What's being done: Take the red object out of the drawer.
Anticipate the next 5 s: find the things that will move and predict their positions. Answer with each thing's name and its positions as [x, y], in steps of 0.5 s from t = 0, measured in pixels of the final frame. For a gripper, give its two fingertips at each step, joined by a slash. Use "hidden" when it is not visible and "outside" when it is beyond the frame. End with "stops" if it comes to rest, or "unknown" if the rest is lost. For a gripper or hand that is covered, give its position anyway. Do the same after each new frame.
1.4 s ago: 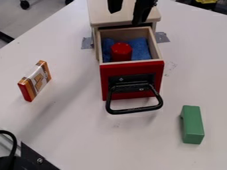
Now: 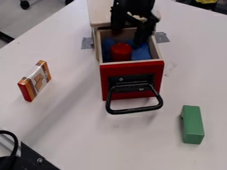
red hexagonal block: [121, 54] [121, 54] [121, 54] [118, 51] [115, 48] [111, 46] [106, 45] [101, 44] [83, 54] [61, 67] [43, 81]
black robot gripper: [116, 31]/[138, 45] [113, 38]/[133, 52] [111, 44]/[128, 60] [107, 42]/[123, 55] [103, 39]/[118, 50] [98, 37]/[112, 47] [92, 35]/[106, 46] [86, 33]/[99, 45] [66, 43]/[78, 57] [42, 56]/[53, 73] [24, 69]/[35, 88]

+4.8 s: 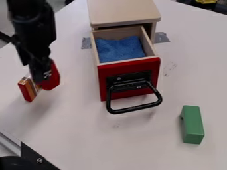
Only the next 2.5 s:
red hexagonal block: [48, 75] [38, 89] [48, 93] [58, 95] stops
black robot gripper: [28, 64]/[38, 82] [21, 78]/[32, 96] [33, 82]/[44, 98] [44, 84]/[54, 99] [43, 82]/[56, 99] [46, 65]/[63, 82]

